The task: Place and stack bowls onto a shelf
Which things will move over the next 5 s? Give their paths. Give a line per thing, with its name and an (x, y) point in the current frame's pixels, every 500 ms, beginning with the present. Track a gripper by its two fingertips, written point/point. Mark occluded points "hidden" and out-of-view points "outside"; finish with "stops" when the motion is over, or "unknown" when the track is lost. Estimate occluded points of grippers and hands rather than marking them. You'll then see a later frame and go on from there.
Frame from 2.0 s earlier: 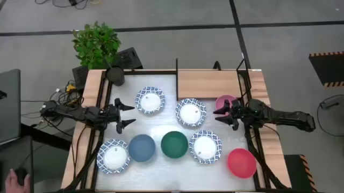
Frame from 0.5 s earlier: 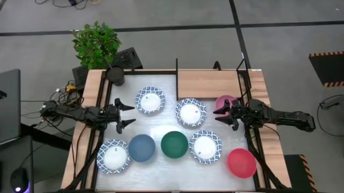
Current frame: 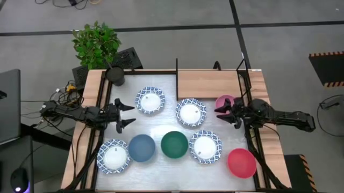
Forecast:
pink bowl: (227, 106) (227, 106) (227, 106) (227, 106) (227, 106) (227, 106) (226, 105) (222, 98) (225, 84) (229, 81) (229, 80)
robot's left gripper: (135, 109)/(136, 119) (134, 108)/(136, 116) (134, 106)/(135, 114) (132, 103)/(135, 111) stops
robot's right gripper: (217, 116)/(214, 110) (217, 109)/(215, 104) (216, 108)/(215, 103) (219, 105)/(218, 100) (219, 117)/(222, 111) (220, 118)/(224, 112) (222, 116)/(222, 116) (221, 110)/(221, 109) (224, 96)/(224, 95) (228, 95)/(228, 94) (226, 93)/(226, 91)

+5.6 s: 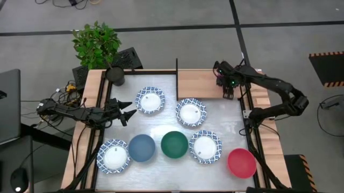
red bowl: (241, 163) (241, 163) (241, 163) (241, 163) (242, 163) (242, 163) (240, 158) (238, 154) (230, 110) (225, 73) (228, 65)
robot's right gripper: (226, 91)/(228, 82) (219, 91)/(223, 83) (229, 131)/(235, 124) (229, 153)/(238, 148) (221, 168)/(230, 162) (227, 165)/(235, 160) (229, 164)/(231, 163) (229, 161)/(230, 161) (216, 123)/(217, 122) (224, 86)/(224, 85) (227, 78)/(227, 77)

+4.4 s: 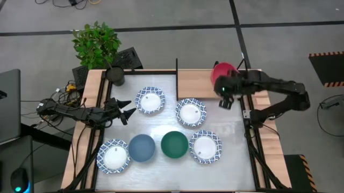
red bowl: (224, 76) (228, 65) (228, 65) (229, 68) (229, 71) (230, 75) stops
robot's right gripper: (222, 90)/(222, 89) (226, 78)/(226, 77) (228, 80)/(228, 79) (228, 80)/(228, 79) (230, 85)/(231, 84) (227, 84)/(228, 83) (227, 86)/(228, 84) (225, 83)/(228, 76) (209, 111)/(209, 104) (187, 142)/(184, 133) (188, 155)/(183, 146)

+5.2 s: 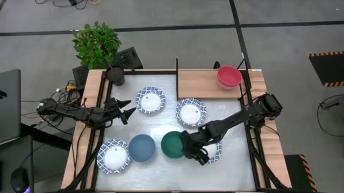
green bowl: (174, 145) (174, 144) (177, 138) (175, 127) (191, 96) (215, 73) (229, 68) (230, 69) (230, 72) stops
robot's left gripper: (131, 101)/(136, 108) (131, 102)/(136, 108) (131, 101)/(136, 108) (131, 106)/(133, 111) (124, 103)/(124, 103) (114, 95)/(114, 95) (112, 94)/(112, 94) stops
robot's right gripper: (189, 158)/(183, 150) (188, 153)/(183, 146) (186, 149)/(184, 146) (181, 140)/(180, 139) (191, 115)/(190, 114) (219, 83)/(219, 82) (225, 80)/(225, 79) (225, 81)/(225, 80) (223, 84)/(223, 82) (224, 83)/(225, 81) (224, 81)/(228, 76)

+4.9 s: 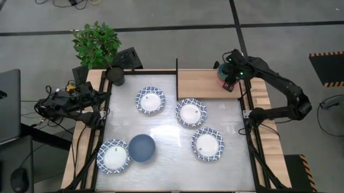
blue bowl: (142, 148) (142, 148) (142, 148) (142, 148) (142, 148) (142, 148) (145, 145) (154, 143) (176, 112) (207, 73) (222, 65)
robot's right gripper: (225, 82)/(228, 77) (199, 85)/(200, 79) (166, 114)/(165, 106) (149, 130)/(148, 123) (143, 138)/(143, 132) (145, 139)/(144, 132) (147, 137)/(147, 133) (150, 135)/(150, 134) (174, 100)/(174, 99) (224, 56)/(224, 55) (234, 60)/(235, 60)

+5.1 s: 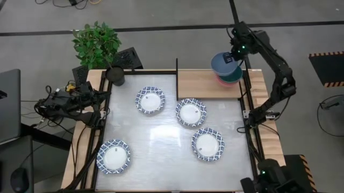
blue bowl: (225, 64) (229, 64) (229, 63) (227, 57) (216, 62) (222, 60) (223, 62) (227, 66) (230, 69) stops
robot's right gripper: (234, 59)/(235, 59) (240, 62)/(241, 62) (241, 60)/(242, 60) (240, 54)/(241, 54) (227, 60)/(228, 60) (228, 63)/(229, 63) (231, 69)/(232, 69) (235, 71)/(235, 72) (241, 76)/(242, 77) (239, 75)/(242, 78) (231, 67)/(238, 71)

